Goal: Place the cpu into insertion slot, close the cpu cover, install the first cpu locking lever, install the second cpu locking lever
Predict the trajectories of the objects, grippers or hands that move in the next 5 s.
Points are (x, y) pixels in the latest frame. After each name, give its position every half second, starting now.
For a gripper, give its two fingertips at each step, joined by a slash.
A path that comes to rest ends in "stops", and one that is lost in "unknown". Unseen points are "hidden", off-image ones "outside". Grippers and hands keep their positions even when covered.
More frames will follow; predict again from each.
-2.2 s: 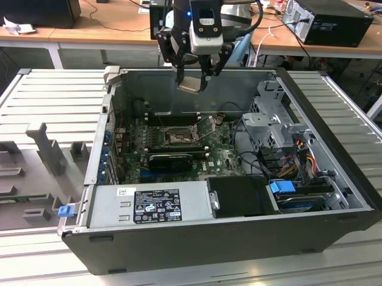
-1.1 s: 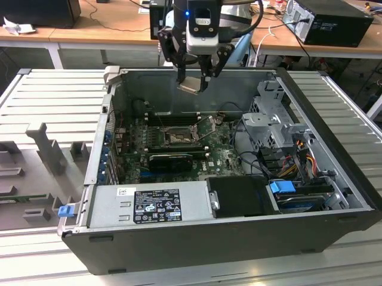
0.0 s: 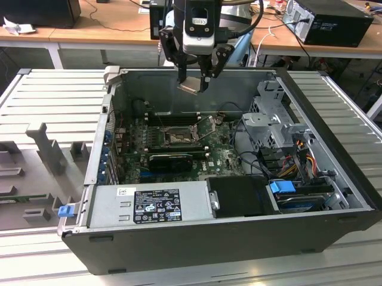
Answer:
silver square CPU: (192, 85) (192, 86) (192, 86) (193, 86) (193, 87) (194, 87) (194, 88) (194, 90) stops
gripper: (202, 97)/(184, 90) (203, 98)/(184, 90) (203, 98)/(185, 90) (203, 100)/(186, 90) (203, 101)/(187, 91) (203, 101)/(188, 91) (202, 102)/(189, 91) (202, 105)/(189, 93) stops

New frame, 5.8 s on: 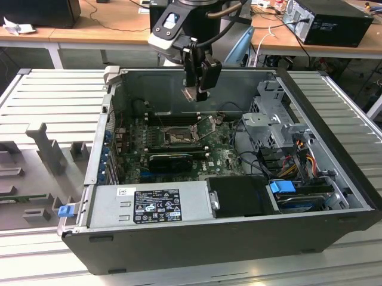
silver square CPU: (196, 93) (196, 93) (196, 94) (197, 94) (197, 95) (196, 97) (195, 99) (194, 101) (193, 103) (192, 104) (191, 106)
gripper: (201, 108)/(192, 95) (200, 108)/(193, 96) (200, 109)/(194, 96) (200, 109)/(194, 96) (199, 110)/(195, 97) (198, 111)/(196, 97) (197, 113)/(196, 100) (195, 117)/(193, 103) (194, 118)/(191, 105) (193, 120)/(190, 106) (192, 122)/(189, 108)

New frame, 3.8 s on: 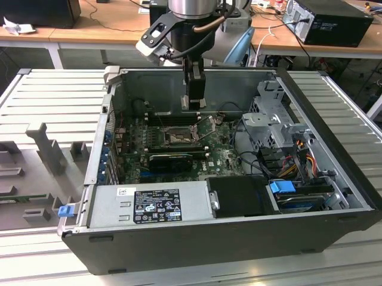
silver square CPU: (193, 102) (193, 104) (192, 105) (191, 107) (190, 111) (189, 115) (188, 119) (187, 122) (187, 125) (187, 127) (186, 128)
gripper: (194, 118)/(192, 104) (193, 119)/(191, 106) (192, 121)/(190, 107) (191, 123)/(189, 110) (191, 127)/(189, 113) (190, 130)/(188, 117) (189, 135)/(187, 121) (188, 138)/(186, 125) (188, 141)/(185, 127) stops

